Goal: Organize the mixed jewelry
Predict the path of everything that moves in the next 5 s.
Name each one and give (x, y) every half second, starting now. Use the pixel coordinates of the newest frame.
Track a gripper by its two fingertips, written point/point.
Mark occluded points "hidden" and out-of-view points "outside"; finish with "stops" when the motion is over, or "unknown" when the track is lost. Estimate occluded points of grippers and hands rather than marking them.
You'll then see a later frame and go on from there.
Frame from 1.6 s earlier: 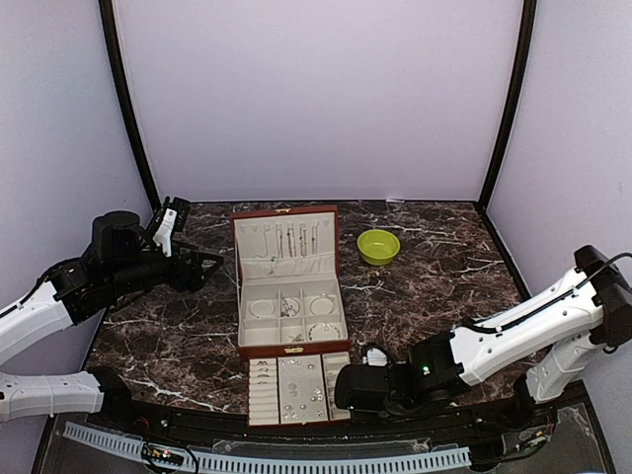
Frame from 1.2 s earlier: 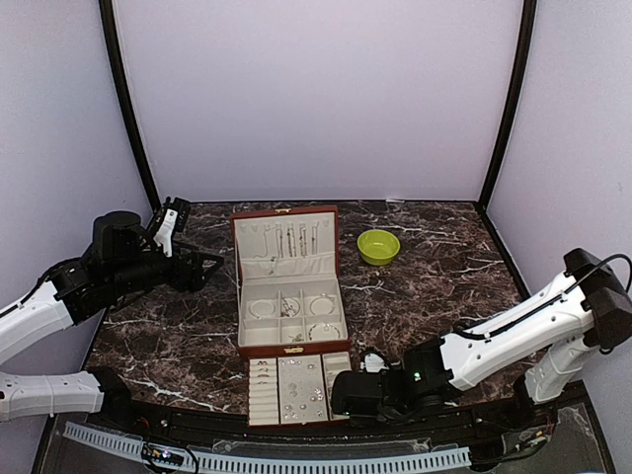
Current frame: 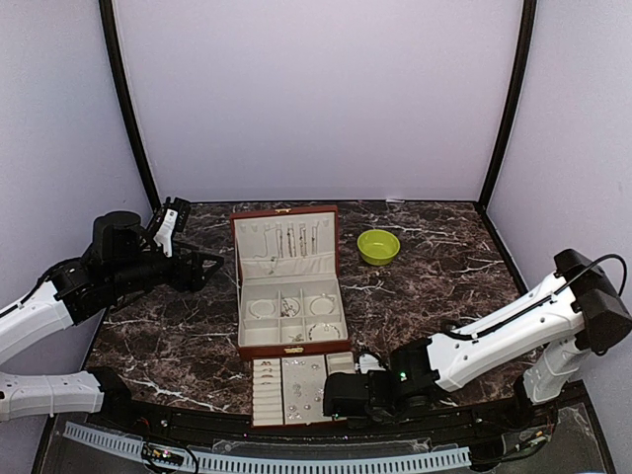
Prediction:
cream jewelry tray with rings and earrings: (303, 389) (324, 385) (334, 384) (336, 375) (336, 342) (331, 323) (326, 314) (315, 307) (308, 307) (291, 306) (285, 308)
robot's left gripper: (199, 250)/(223, 260) (199, 250)/(223, 261) (200, 251)/(224, 261) (200, 252)/(224, 262) (200, 252)/(224, 262) (201, 252)/(225, 262) (197, 250)/(221, 260) (185, 244)/(211, 253) stops
robot's right gripper: (360, 411)/(363, 411) (387, 407)/(389, 406) (397, 399)/(399, 398) (399, 388)/(401, 388) (399, 360)/(401, 360) (387, 338)/(389, 338) (381, 327)/(383, 326) (369, 318)/(371, 318) (361, 319)/(363, 318) (341, 319)/(343, 319) (327, 322)/(337, 321)

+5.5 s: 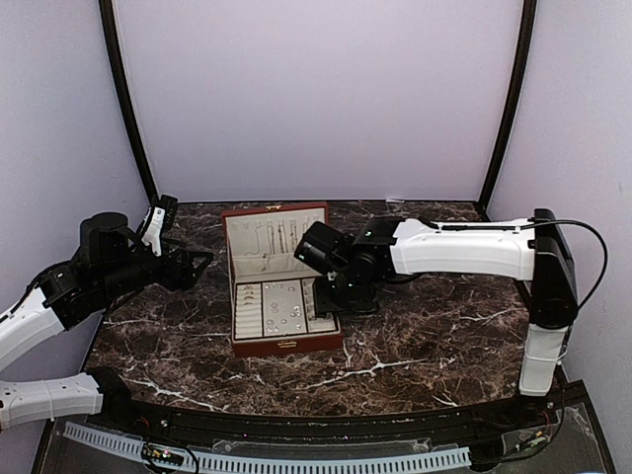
red-brown jewelry box: (281, 280) (281, 280) (281, 280) (281, 280) (284, 304) (285, 311) stops
robot's left gripper: (186, 245)/(212, 255) (193, 245)/(218, 249) (206, 199)/(220, 192) (235, 215)/(240, 207) (240, 239)/(236, 241) (233, 272)/(242, 284) (272, 315)/(283, 324) (280, 310)/(291, 316) (282, 317)/(295, 321) (283, 284)/(316, 296) (226, 241)/(256, 242)
robot's right gripper: (320, 311)/(346, 310) (323, 283)/(366, 283) (340, 203)/(369, 210) (324, 198)/(347, 203) (352, 212)/(375, 215) (354, 238)/(382, 240) (365, 263)/(398, 268) (368, 265)/(401, 271) (372, 274)/(406, 281) (372, 267)/(407, 273) (419, 248)/(451, 257)

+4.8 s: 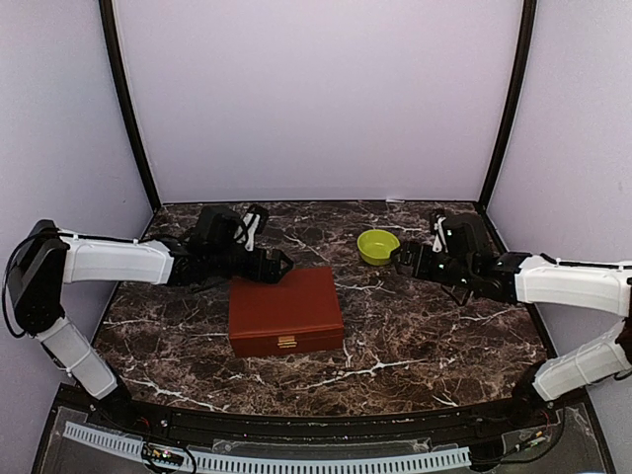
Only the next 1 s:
robot's left gripper: (260, 257)/(290, 264) (156, 254)/(185, 246) (137, 265)/(169, 262)
robot's right gripper: (392, 254)/(425, 262) (466, 250)/(496, 262) (494, 254)/(525, 266)

